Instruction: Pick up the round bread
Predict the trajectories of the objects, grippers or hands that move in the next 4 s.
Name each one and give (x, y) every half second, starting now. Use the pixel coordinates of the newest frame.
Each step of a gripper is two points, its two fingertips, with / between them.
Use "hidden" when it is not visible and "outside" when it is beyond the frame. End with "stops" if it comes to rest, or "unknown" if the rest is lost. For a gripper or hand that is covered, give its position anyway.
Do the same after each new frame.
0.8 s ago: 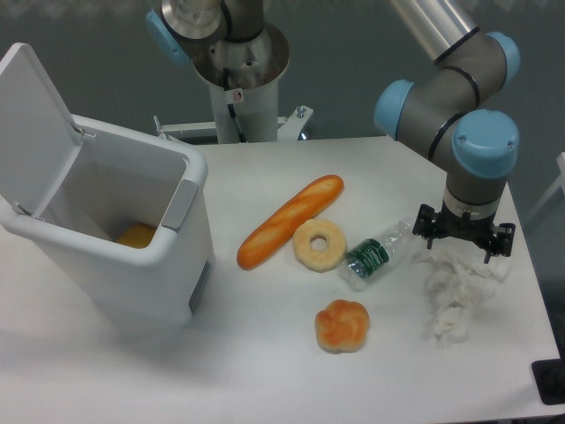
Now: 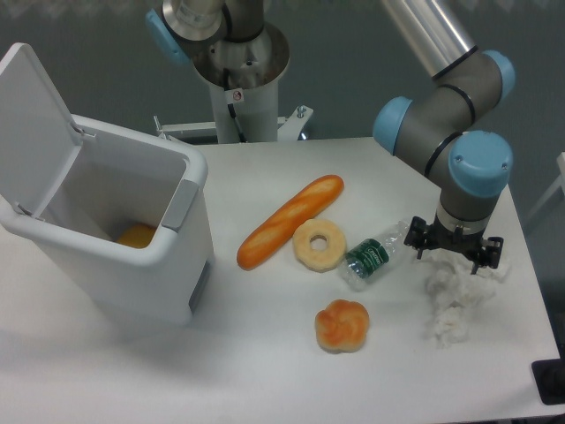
round knotted bread roll: (342, 326) (342, 326) (342, 326) (342, 326) (345, 330) (362, 326) (394, 313) (432, 290) (444, 265)
gripper: (473, 268)/(423, 254) (450, 286)/(401, 272) (417, 314)/(368, 304) (383, 312)/(339, 302) (373, 315)/(343, 309) (362, 311)/(362, 311) (403, 302)/(403, 302) (449, 270)/(449, 270) (459, 243)/(459, 243)

